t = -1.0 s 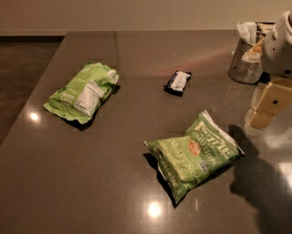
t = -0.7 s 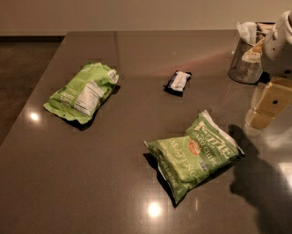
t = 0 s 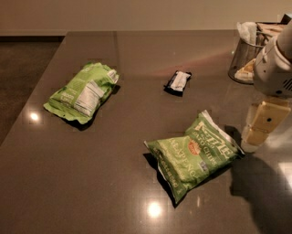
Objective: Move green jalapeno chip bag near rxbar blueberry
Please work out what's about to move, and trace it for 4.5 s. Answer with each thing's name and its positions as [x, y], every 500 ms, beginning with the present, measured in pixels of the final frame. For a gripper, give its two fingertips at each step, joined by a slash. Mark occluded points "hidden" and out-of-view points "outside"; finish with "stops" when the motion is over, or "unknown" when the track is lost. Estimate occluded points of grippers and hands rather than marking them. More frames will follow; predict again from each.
green jalapeno chip bag: [193, 156] [193, 156] [193, 156] [193, 157] [195, 147] [197, 124] [198, 90] [199, 67] [197, 58] [199, 62]
robot gripper: [248, 149]/[236, 76] [238, 158]/[222, 87] [228, 168]/[208, 99] [216, 173]/[196, 111] [210, 158]/[197, 121] [207, 129]/[201, 113] [207, 94]/[201, 80] [206, 73]/[201, 60] [201, 66]/[198, 54] [203, 69]/[199, 57]

